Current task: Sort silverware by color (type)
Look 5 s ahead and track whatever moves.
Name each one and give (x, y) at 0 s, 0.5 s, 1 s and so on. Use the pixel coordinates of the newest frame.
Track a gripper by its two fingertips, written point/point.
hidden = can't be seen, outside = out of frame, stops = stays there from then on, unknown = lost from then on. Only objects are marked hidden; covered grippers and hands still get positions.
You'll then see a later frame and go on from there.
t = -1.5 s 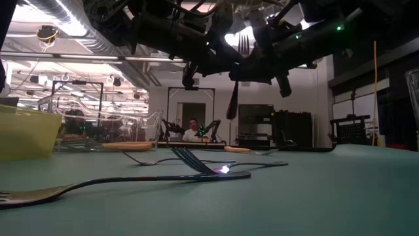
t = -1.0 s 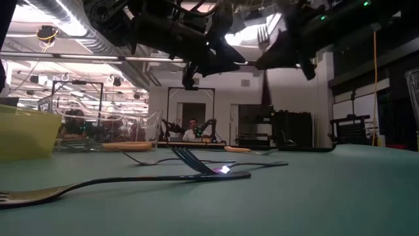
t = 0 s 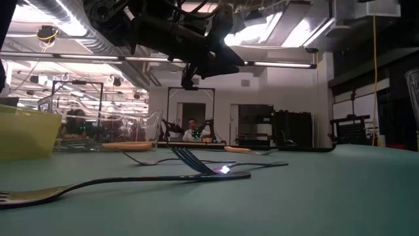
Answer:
robot's left gripper: (239, 68)/(244, 63) (239, 68)/(244, 63) (239, 68)/(244, 63) (239, 68)/(243, 63) (239, 69)/(243, 64) (238, 70)/(243, 65) (239, 70)/(243, 65) (239, 70)/(243, 65) (239, 70)/(243, 65) (245, 67)/(249, 61) (253, 56)/(256, 50)

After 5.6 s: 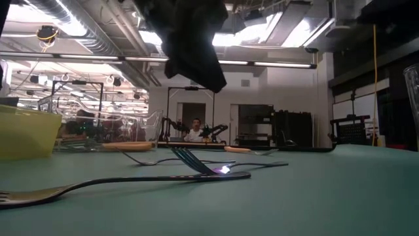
iridescent fork: (174, 159) (174, 159) (174, 159) (174, 159) (174, 159) (176, 159) (180, 160) (215, 130) (226, 121) (237, 112) (247, 104)
robot's left gripper: (220, 90)/(223, 86) (191, 111)/(194, 108) (168, 141)/(170, 140) (171, 145)/(174, 144) (170, 162)/(173, 163) (170, 167)/(172, 168) (175, 164)/(175, 165) (209, 133)/(209, 133) (223, 115)/(223, 116) (225, 116)/(225, 116) (238, 105)/(238, 106)
robot's right gripper: (363, 12)/(360, 18) (323, 43)/(323, 46) (310, 71)/(310, 73) (288, 88)/(288, 89) (281, 95)/(282, 96) (278, 93)/(279, 94) (276, 89)/(277, 91) (262, 68)/(262, 72) (263, 80)/(263, 85) (256, 91)/(256, 97) (252, 94)/(252, 99)

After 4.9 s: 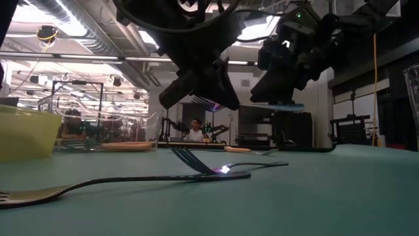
iridescent fork: (246, 106) (250, 101) (252, 100) (250, 101) (249, 100) (239, 98) (229, 61) (223, 35) (227, 29) stops
robot's left gripper: (237, 107)/(237, 107) (244, 100)/(244, 101) (244, 101)/(244, 101) (243, 100)/(243, 102) (244, 96)/(243, 99) (239, 64)/(239, 66) (210, 29)/(211, 29) (219, 26)/(220, 25) (225, 22)/(227, 20) (227, 15)/(230, 13) (227, 15)/(229, 13)
robot's right gripper: (251, 94)/(251, 99) (258, 99)/(258, 104) (263, 97)/(263, 103) (261, 102)/(261, 103) (258, 105)/(258, 105) (245, 104)/(245, 104) (225, 65)/(225, 65) (223, 43)/(223, 43) (223, 26)/(223, 26) stops

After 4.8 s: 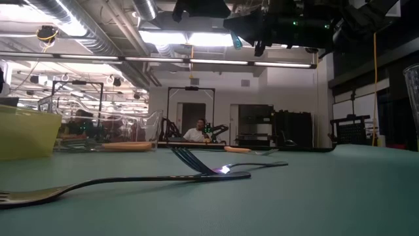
iridescent fork: (228, 26) (228, 27) (228, 27) (227, 28) (221, 38) (188, 64) (72, 50) (43, 66) (15, 83) hidden hidden
robot's left gripper: (227, 15)/(229, 13) (228, 14)/(229, 13) (230, 12)/(230, 12) (230, 13)/(230, 13) (225, 25)/(225, 25) (193, 64)/(193, 64) (88, 55)/(88, 55) (16, 64)/(16, 64) outside outside outside
robot's right gripper: (223, 23)/(223, 23) (223, 23)/(223, 23) (223, 23)/(223, 23) (223, 25)/(223, 29) (222, 42)/(222, 48) (224, 60)/(225, 65) (229, 75)/(229, 80) (230, 79)/(230, 83) (230, 79)/(231, 84) (232, 82)/(232, 87) (233, 85)/(233, 89)

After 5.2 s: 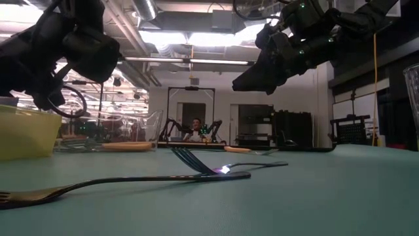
wooden-handled fork: (251, 151) (251, 151) (251, 151) (251, 151) (251, 151) (251, 151) (251, 151) (249, 151) (247, 151) (244, 150) (239, 144)
robot's left gripper: outside outside outside outside (67, 91)/(70, 87) (91, 98)/(95, 96) (96, 100)/(99, 98) (100, 100)/(103, 98) (114, 103)/(118, 101) (125, 102)/(129, 100) (142, 99)/(146, 97)
robot's right gripper: (233, 85)/(233, 89) (233, 84)/(233, 89) (235, 89)/(235, 93) (239, 99)/(239, 102) (245, 107)/(248, 108) (251, 125)/(255, 126) (247, 146)/(251, 146) (248, 156)/(252, 156) (250, 157)/(251, 157) (249, 156)/(250, 156) (242, 149)/(242, 149)

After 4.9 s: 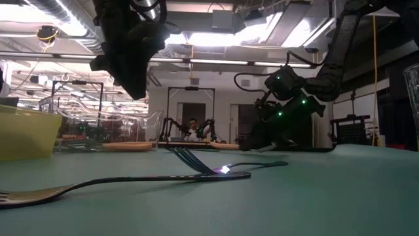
wooden-handled fork: (241, 147) (234, 131) (227, 114) (216, 101) (206, 88) (200, 80) (199, 80) (198, 81) (195, 82) (188, 78) (163, 67)
robot's left gripper: (138, 100)/(142, 98) (150, 96)/(154, 95) (182, 80)/(187, 78) (190, 77)/(195, 74) (192, 75)/(197, 72) (192, 75)/(197, 72) (192, 75)/(197, 72) (193, 75)/(197, 72) (193, 75)/(196, 73) (194, 77)/(197, 75) (165, 68)/(167, 66)
robot's right gripper: (242, 149)/(243, 150) (234, 138)/(234, 138) (224, 116)/(224, 116) (216, 100)/(216, 100) (200, 80)/(200, 80) (196, 79)/(197, 79) (196, 78)/(196, 79) (196, 78)/(196, 78) (197, 82)/(197, 83) (195, 86)/(198, 93) (202, 100)/(203, 106)

